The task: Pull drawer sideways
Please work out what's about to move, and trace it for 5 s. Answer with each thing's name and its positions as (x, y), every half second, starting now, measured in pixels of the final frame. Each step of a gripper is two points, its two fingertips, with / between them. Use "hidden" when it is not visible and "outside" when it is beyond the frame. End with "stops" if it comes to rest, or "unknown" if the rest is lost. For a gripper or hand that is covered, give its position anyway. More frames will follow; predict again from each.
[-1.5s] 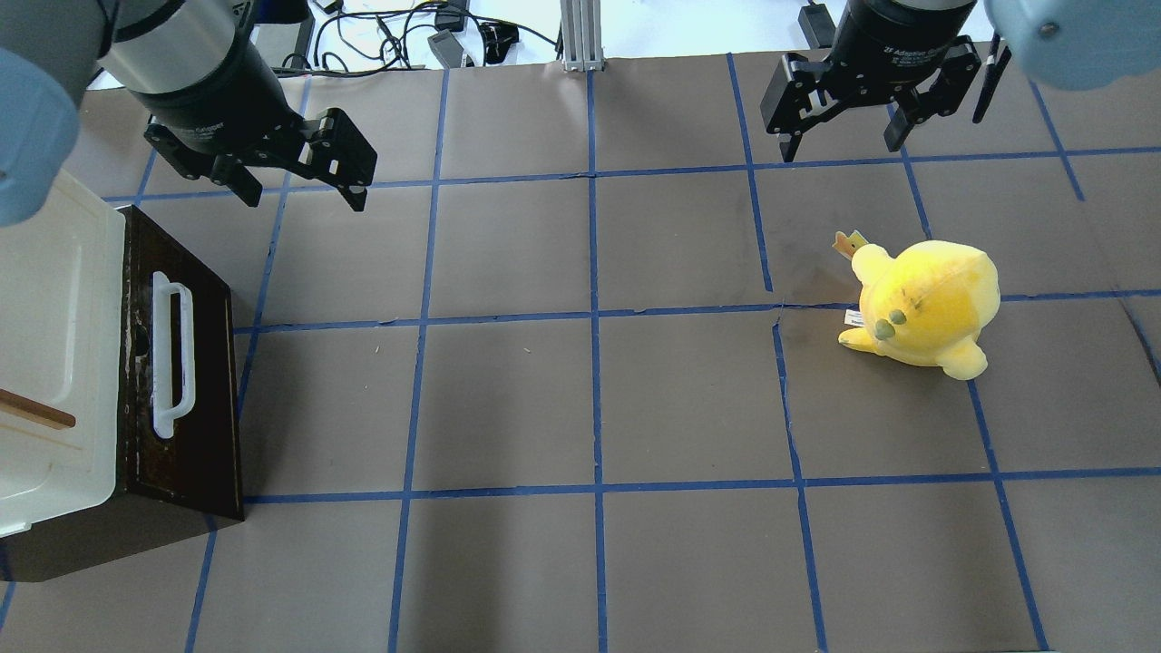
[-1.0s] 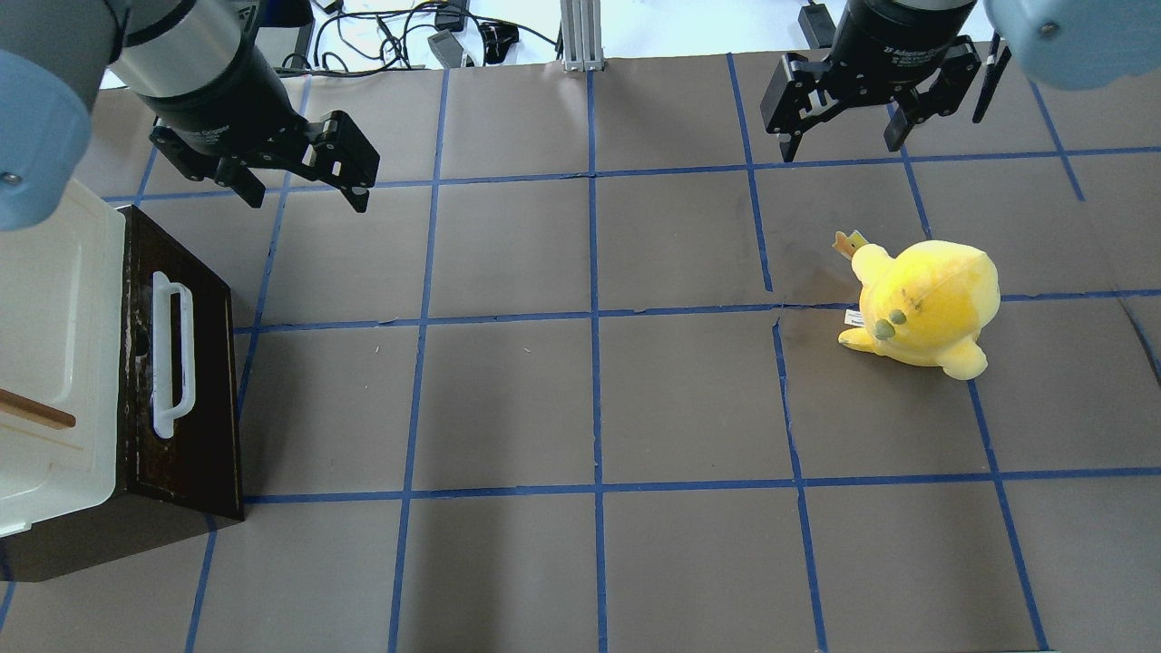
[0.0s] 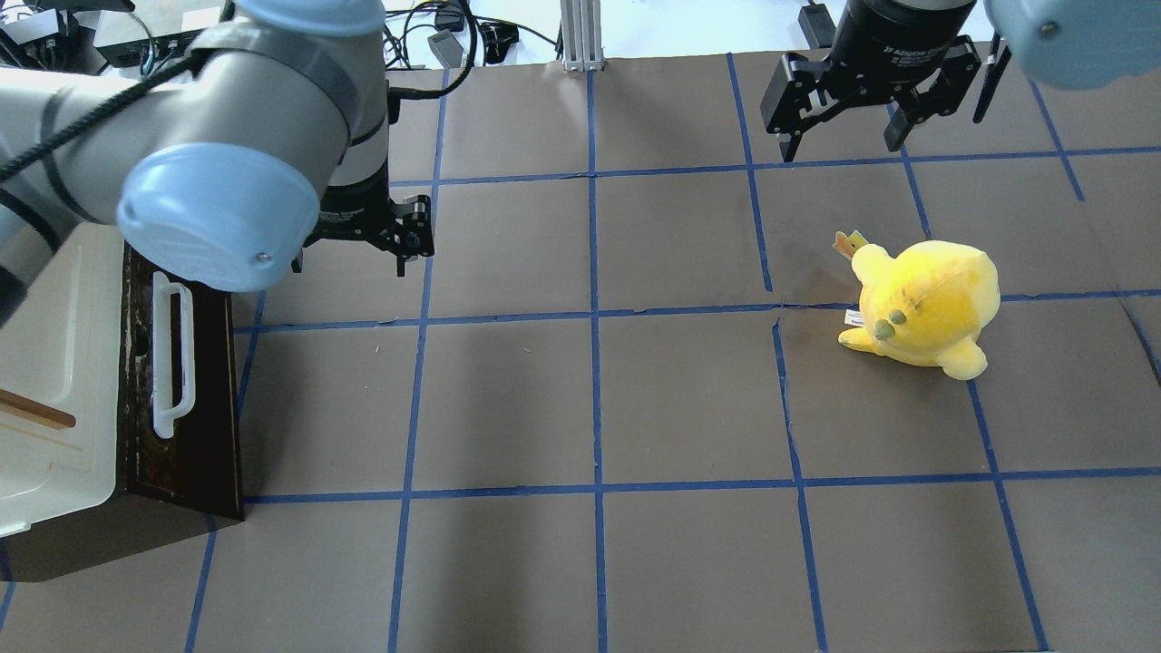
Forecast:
robot's left gripper: (306, 266)/(397, 270) (270, 325)/(352, 345) (209, 324)/(285, 353) (170, 305)/(239, 342) (171, 300)/(230, 338) (152, 307)/(213, 346) (156, 310)/(212, 347) (161, 314)/(208, 344) (164, 316)/(206, 342) stops

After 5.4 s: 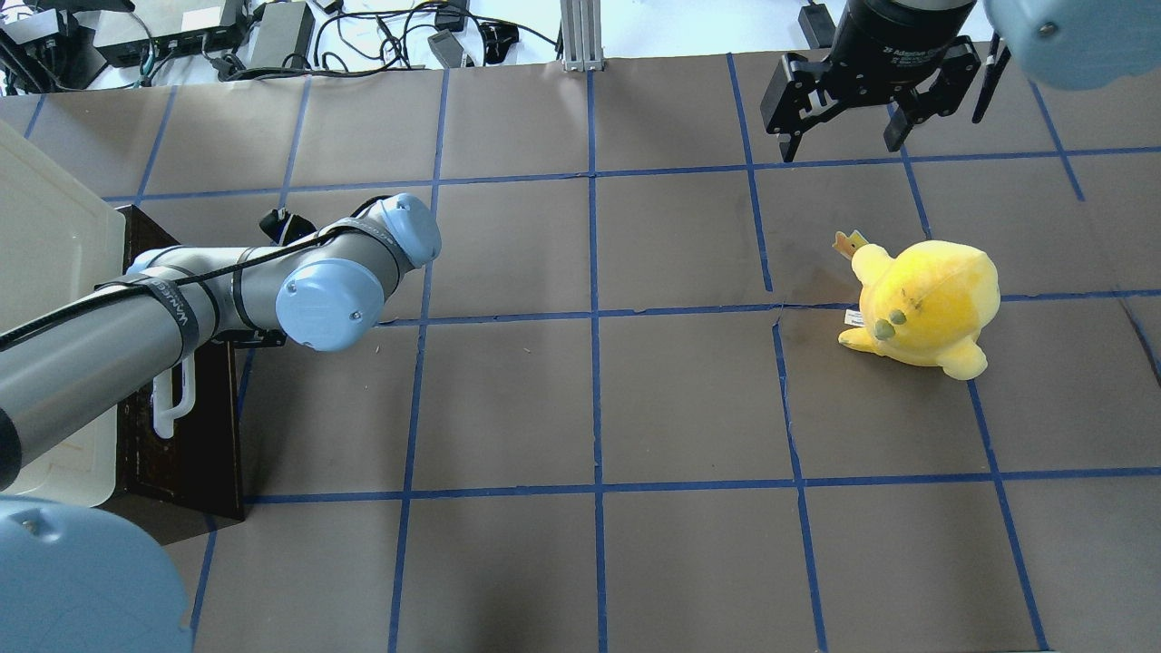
dark wooden drawer with white handle: (113, 372) (115, 369) (117, 365) (131, 363) (149, 361) (166, 360) (180, 356) (193, 351) (202, 349) (206, 350) (214, 350)
robot's left gripper: (172, 323)/(195, 337) (175, 321)/(191, 331) (179, 314)/(194, 324) (199, 314)/(214, 323) (217, 308)/(231, 318) (241, 309)/(256, 318) (263, 303)/(277, 312) (276, 296)/(290, 305) (280, 294)/(294, 303) (285, 298)/(299, 307) (293, 297)/(307, 306)

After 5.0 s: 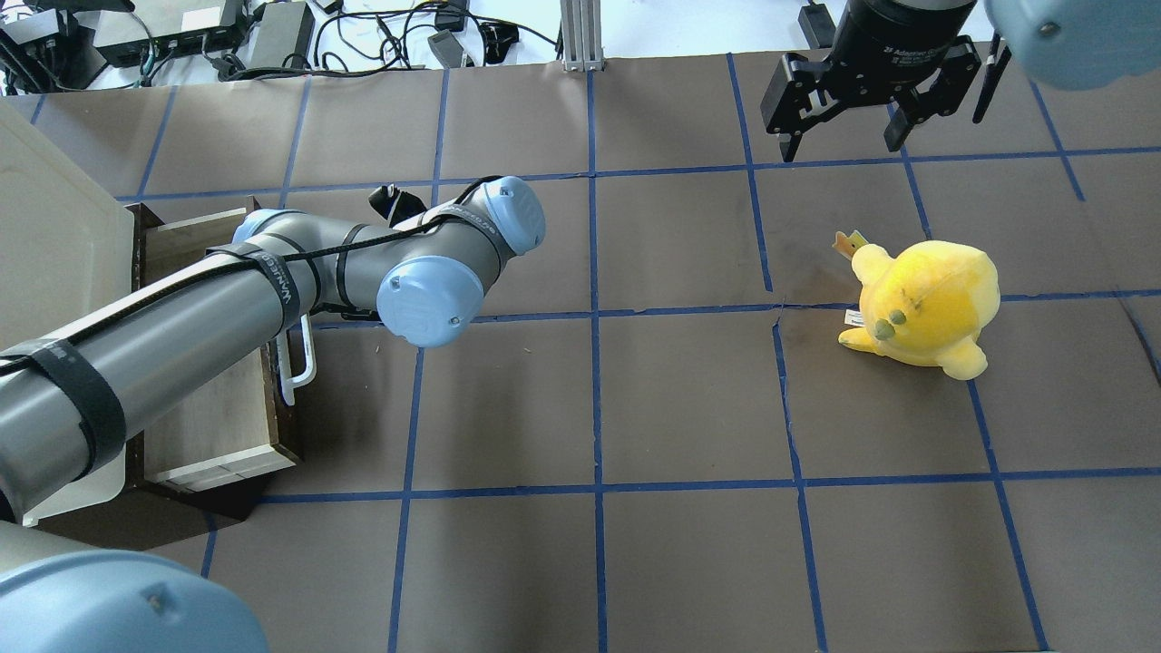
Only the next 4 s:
robot's left gripper: (293, 297)/(307, 306) (281, 291)/(321, 316) (276, 277)/(336, 313) (317, 256)/(390, 285) (320, 237)/(402, 265) (295, 220)/(384, 238) (245, 209)/(336, 213) (235, 217)/(327, 218) (234, 216)/(327, 218)

